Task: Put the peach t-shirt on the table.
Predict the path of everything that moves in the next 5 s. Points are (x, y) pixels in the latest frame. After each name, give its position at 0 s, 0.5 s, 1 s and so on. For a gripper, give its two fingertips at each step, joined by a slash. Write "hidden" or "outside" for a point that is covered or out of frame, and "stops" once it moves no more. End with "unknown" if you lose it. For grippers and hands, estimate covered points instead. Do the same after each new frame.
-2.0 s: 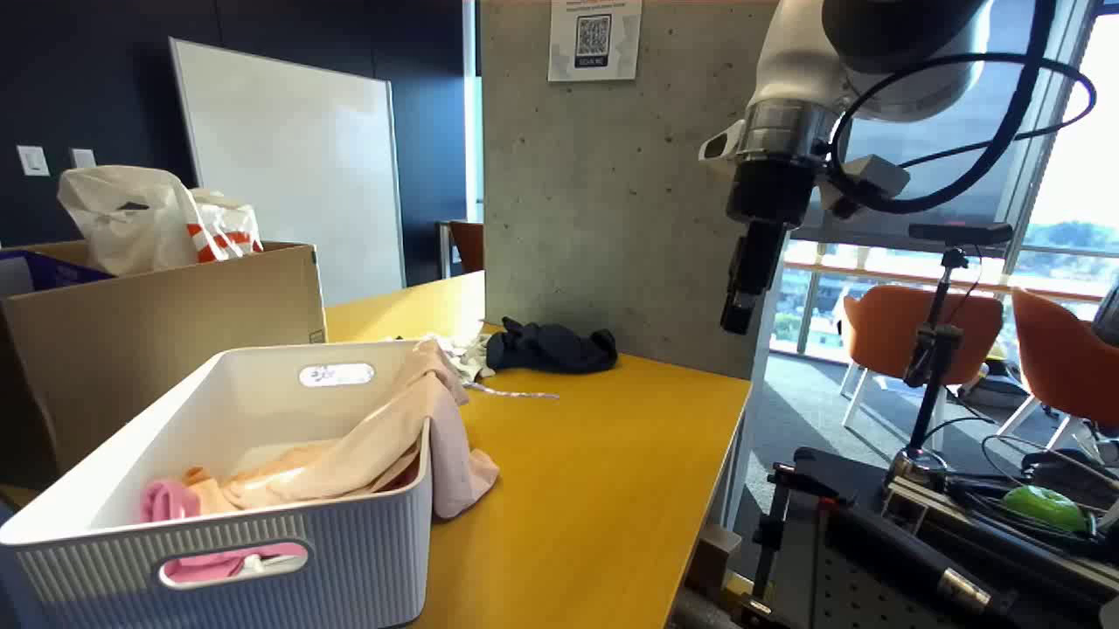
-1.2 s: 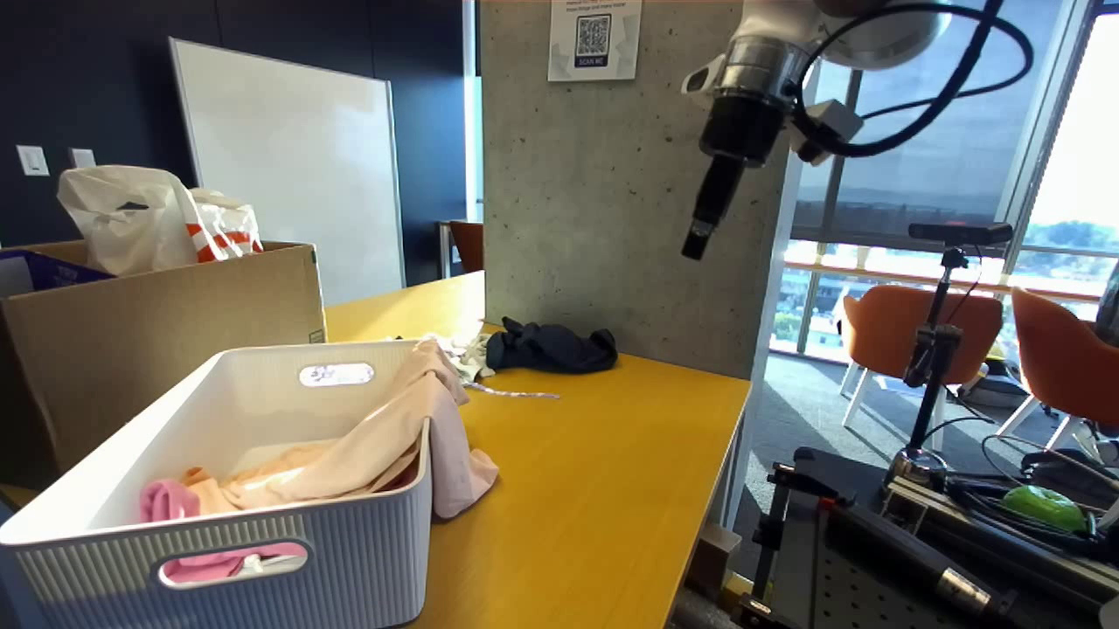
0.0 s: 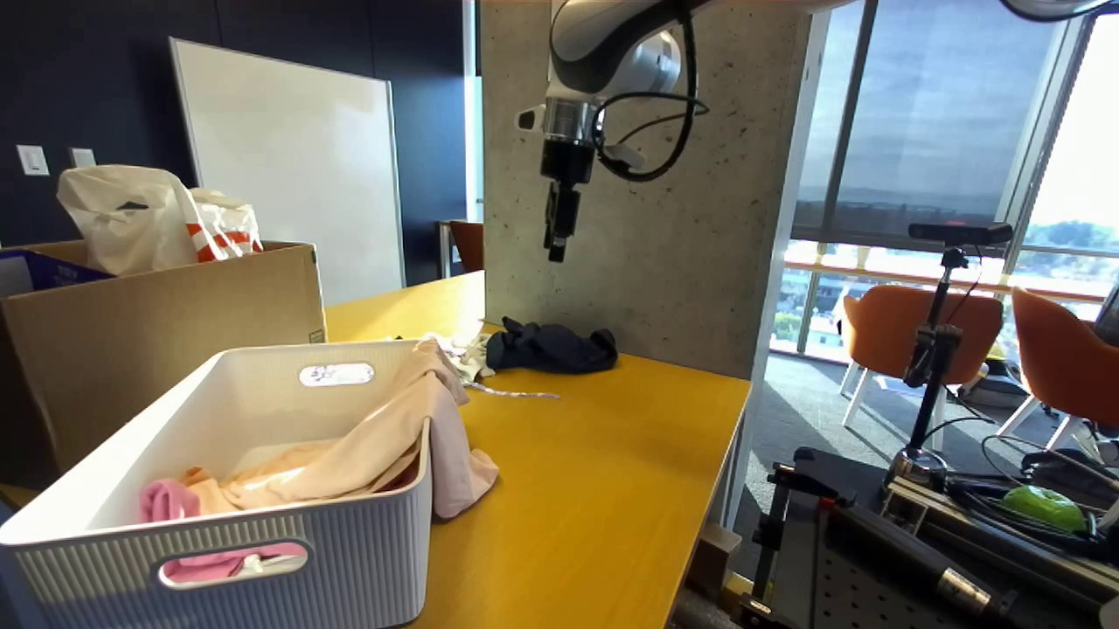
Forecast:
peach t-shirt: (388, 447) (388, 447) (388, 447) (385, 448) (379, 451) (380, 451) (381, 449) (395, 435) (426, 405) (499, 381) (510, 381)
gripper: (551, 249)/(556, 262) (541, 244)/(548, 254) (487, 297)/(492, 315) (441, 369)/(443, 399) (441, 400)/(441, 434) (446, 407)/(446, 420) (453, 396)/(453, 398) (493, 346)/(493, 348) (537, 293)/(536, 295) (599, 287)/(598, 289) (638, 312)/(637, 313)

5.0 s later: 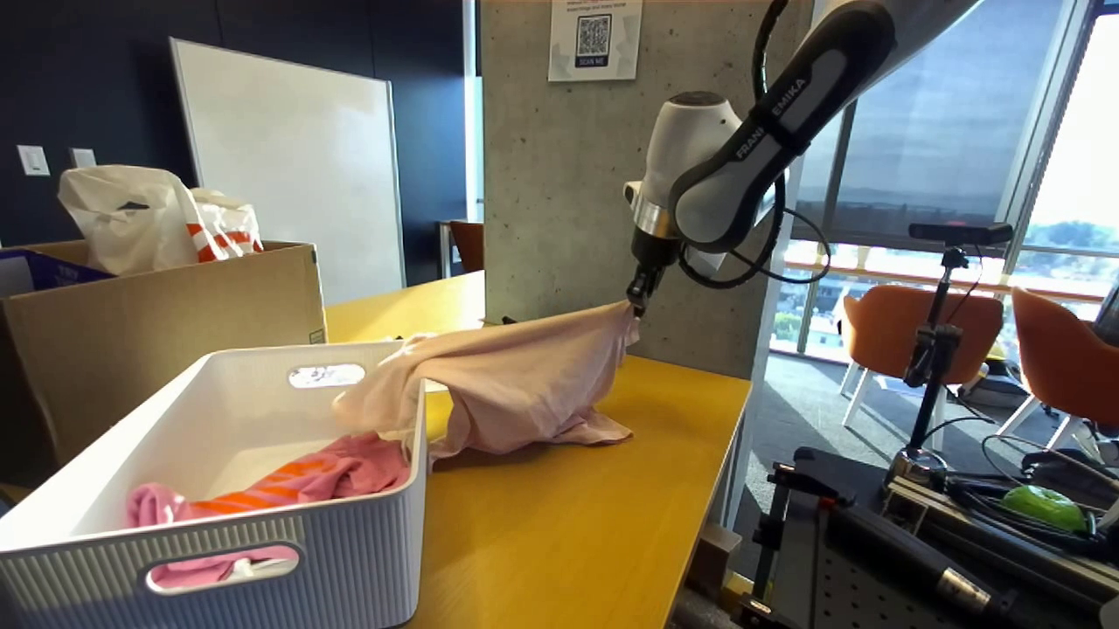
peach t-shirt: (510, 381) (549, 405) (563, 421) (563, 421) (563, 421) (563, 421) (563, 421) (561, 421) (549, 428) (537, 436) (537, 433)
gripper: (638, 312)/(637, 313) (671, 327)/(670, 328) (637, 322)/(628, 334) (567, 346)/(554, 366) (563, 384)/(558, 398) (526, 404)/(522, 420) (506, 425)/(504, 444) (505, 436)/(503, 447) (483, 450)/(482, 452) (447, 453)/(447, 455) (465, 429)/(464, 431)

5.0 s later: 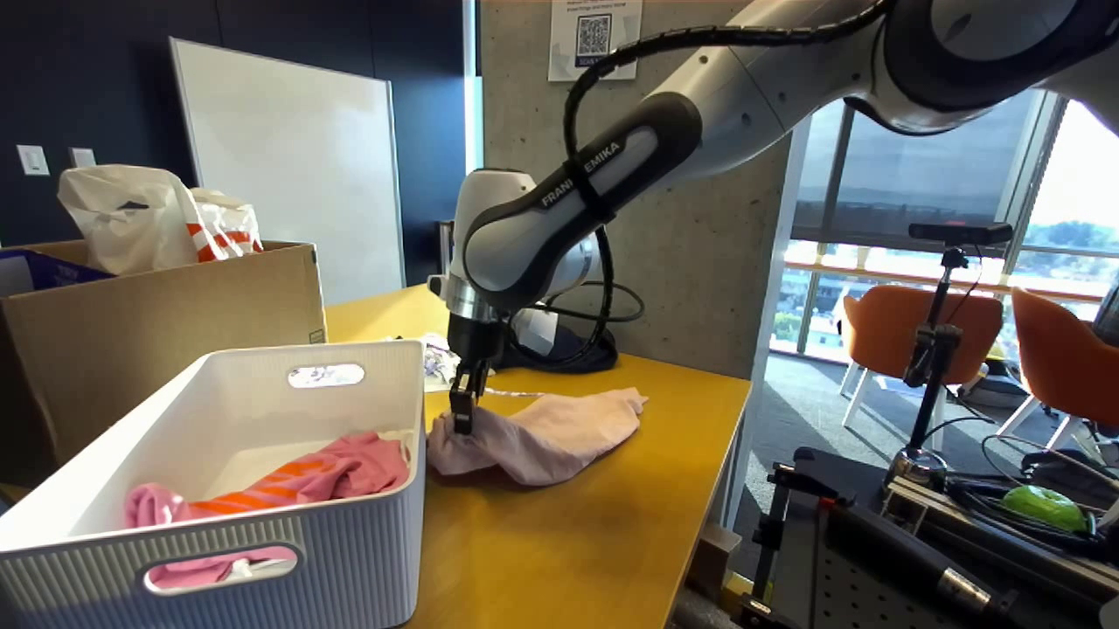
peach t-shirt: (537, 433) (544, 421) (605, 393) (649, 388) (674, 386) (671, 391) (670, 396) (671, 399) (670, 402) (650, 400) (605, 404)
gripper: (465, 429)/(464, 431) (504, 388)/(503, 390) (605, 347)/(604, 349) (692, 330)/(690, 331) (665, 354)/(664, 355) (650, 375)/(645, 378) (668, 366)/(651, 377) (687, 382)/(666, 396) (692, 403)/(671, 417) (666, 406)/(657, 412) (619, 397)/(613, 403)

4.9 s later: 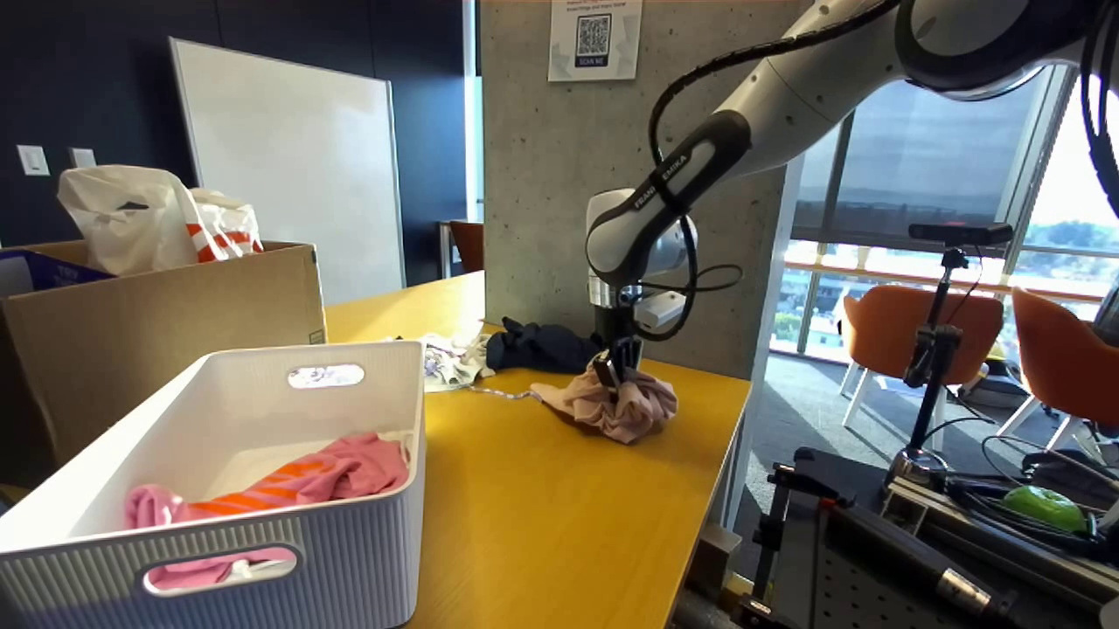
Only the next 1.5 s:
peach t-shirt: (612, 402) (564, 417) (553, 432) (553, 432)
gripper: (626, 399)/(620, 404) (577, 411)/(571, 418) (573, 428)/(563, 443) (568, 387)/(546, 412)

